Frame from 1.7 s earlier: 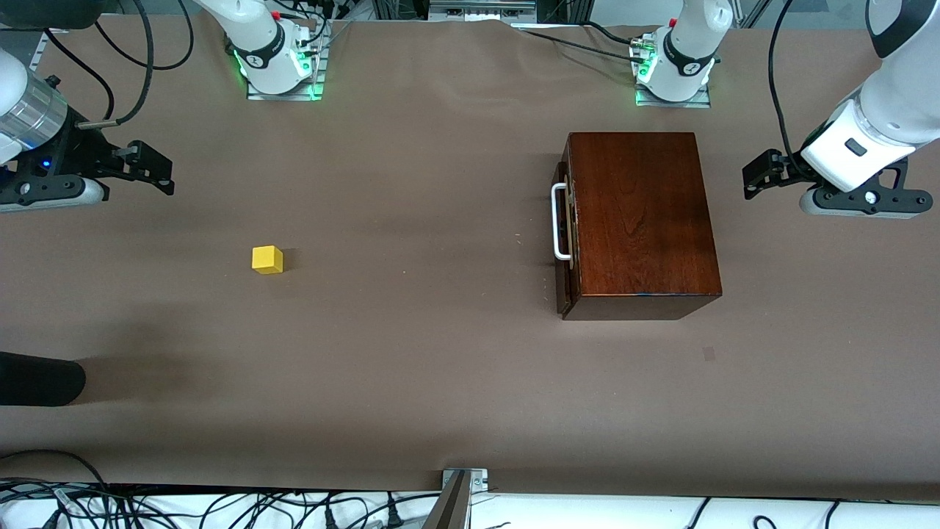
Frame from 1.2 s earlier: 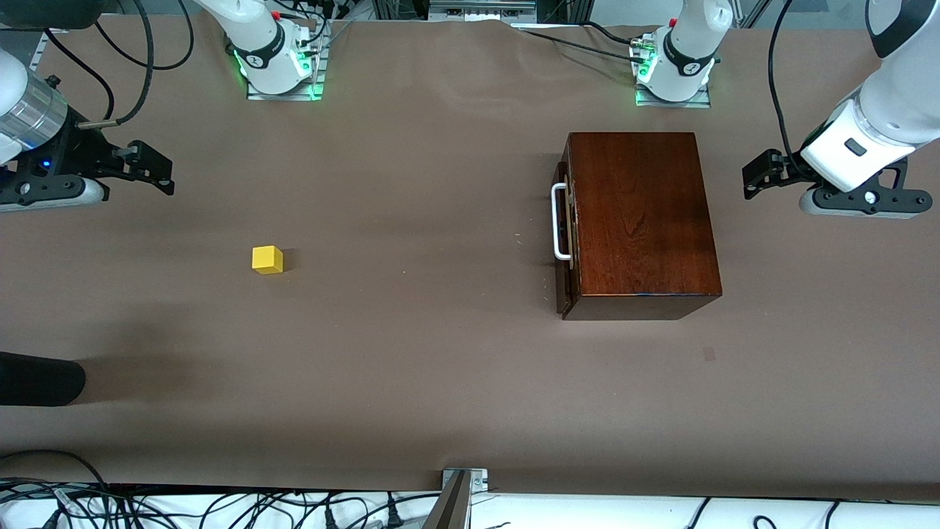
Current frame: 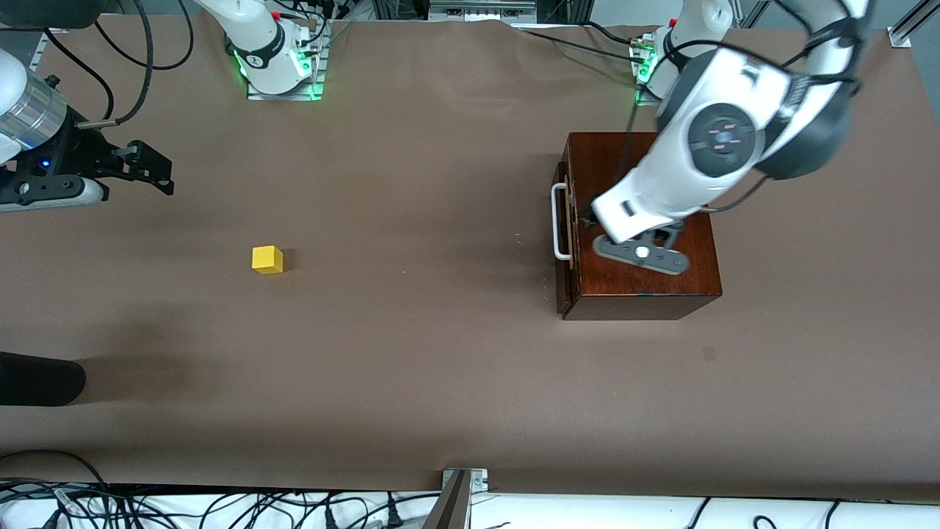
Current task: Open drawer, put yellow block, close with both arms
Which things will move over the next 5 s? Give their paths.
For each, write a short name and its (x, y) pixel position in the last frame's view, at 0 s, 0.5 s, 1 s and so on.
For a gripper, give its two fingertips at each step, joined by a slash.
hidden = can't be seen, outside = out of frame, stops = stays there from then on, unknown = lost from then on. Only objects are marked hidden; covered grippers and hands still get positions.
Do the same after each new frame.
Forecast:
wooden drawer with white handle: (630, 223) (630, 223) (630, 223) (630, 223) (630, 223) (620, 223) (606, 223) (591, 223) (581, 223) stops
robot's left gripper: (592, 220)/(642, 233) (541, 221)/(588, 226) (525, 220)/(568, 220) (522, 223)/(563, 222) (520, 229)/(560, 228) (508, 230)/(547, 228) (489, 232)/(528, 230) (471, 232)/(510, 231) (463, 232)/(502, 231) (465, 221)/(504, 219) (475, 215)/(520, 212)
robot's right gripper: (109, 195)/(169, 190) (110, 195)/(169, 190) (109, 195)/(169, 190) (109, 195)/(168, 190) (109, 195)/(168, 190) (109, 195)/(168, 190) (110, 199)/(169, 194) (128, 207)/(186, 200) (151, 226)/(206, 220) (172, 237)/(223, 231) (185, 241)/(234, 235)

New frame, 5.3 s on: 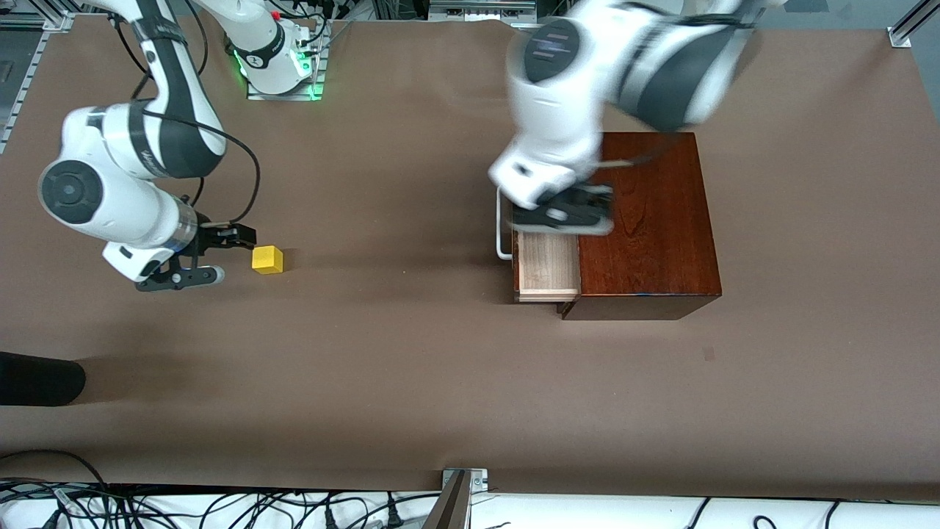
yellow block: (267, 260) (267, 260) (267, 260) (270, 261) (309, 272) (402, 256) (478, 215) (528, 184) (545, 187) (540, 201) (535, 206)
robot's left gripper: (539, 220)/(593, 221) (678, 246)/(736, 255) (745, 225)/(805, 232) (753, 209)/(812, 214) (756, 205)/(815, 210) (759, 205)/(819, 209) (758, 201)/(818, 205) (746, 196)/(806, 202) stops
robot's right gripper: (204, 251)/(249, 245) (233, 264)/(273, 259) (246, 265)/(284, 260) (259, 262)/(281, 260) (286, 276)/(310, 267) (388, 260)/(409, 242) (466, 228)/(480, 207) (530, 190)/(535, 169) (549, 198)/(549, 178) (541, 210)/(539, 190) (535, 216)/(533, 196)

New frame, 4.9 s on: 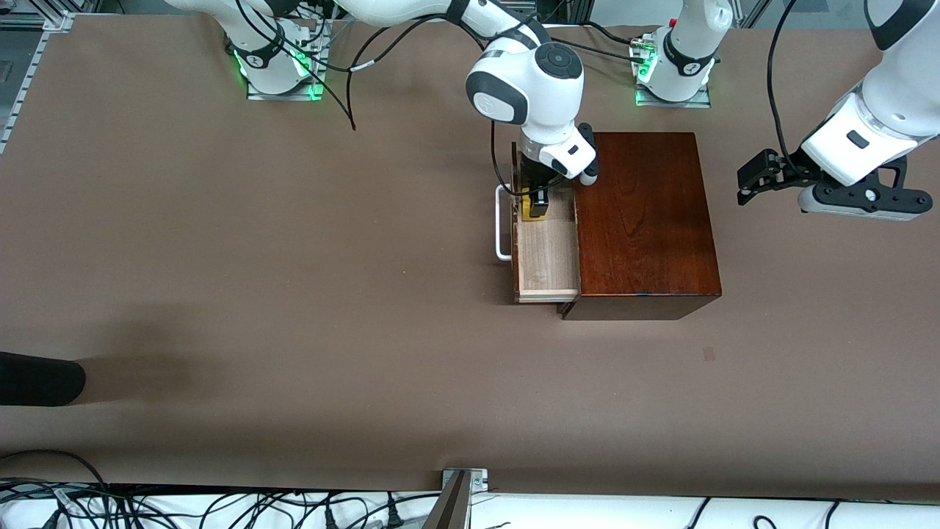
wooden drawer with white handle: (577, 223) (577, 223) (577, 223) (577, 223) (577, 223) (577, 223) (577, 223) (577, 223) (591, 223) (613, 223) (627, 223)
robot's left gripper: (745, 196)/(805, 202) (748, 196)/(808, 202) (747, 196)/(808, 203) (725, 166)/(779, 191) (632, 131)/(656, 178) (536, 141)/(543, 189) (486, 172)/(480, 214) (497, 187)/(489, 227) (512, 191)/(505, 231) (534, 191)/(528, 232) (558, 198)/(554, 239)
robot's right gripper: (535, 215)/(533, 196) (535, 221)/(533, 190) (531, 224)/(534, 186) (381, 253)/(415, 208) (203, 227)/(261, 194) (125, 195)/(185, 178) (115, 185)/(175, 173) (106, 183)/(168, 171) stops

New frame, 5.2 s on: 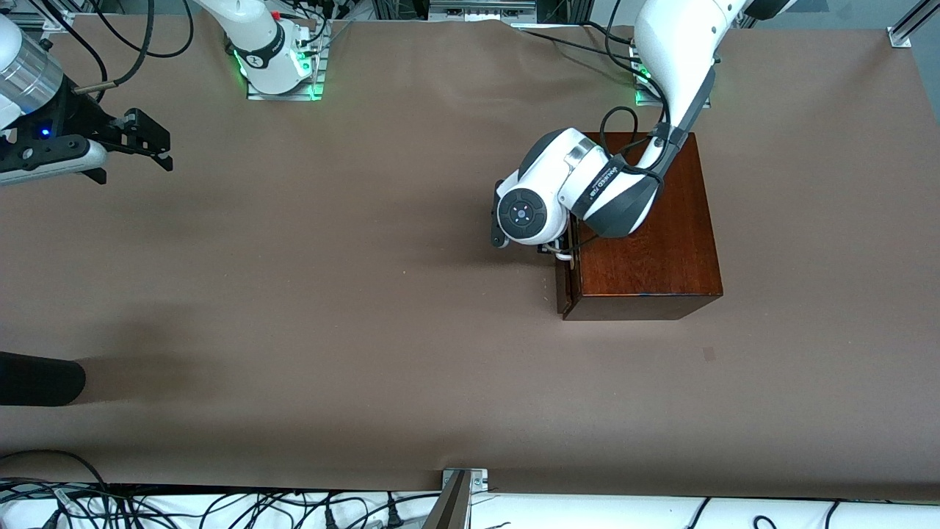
robot's left gripper: (558, 198)/(554, 239) (545, 180)/(545, 226) (639, 191)/(663, 239) (727, 209)/(773, 249) (761, 221)/(824, 228) (786, 211)/(847, 210) (771, 203)/(830, 202) (764, 202)/(823, 202) stops

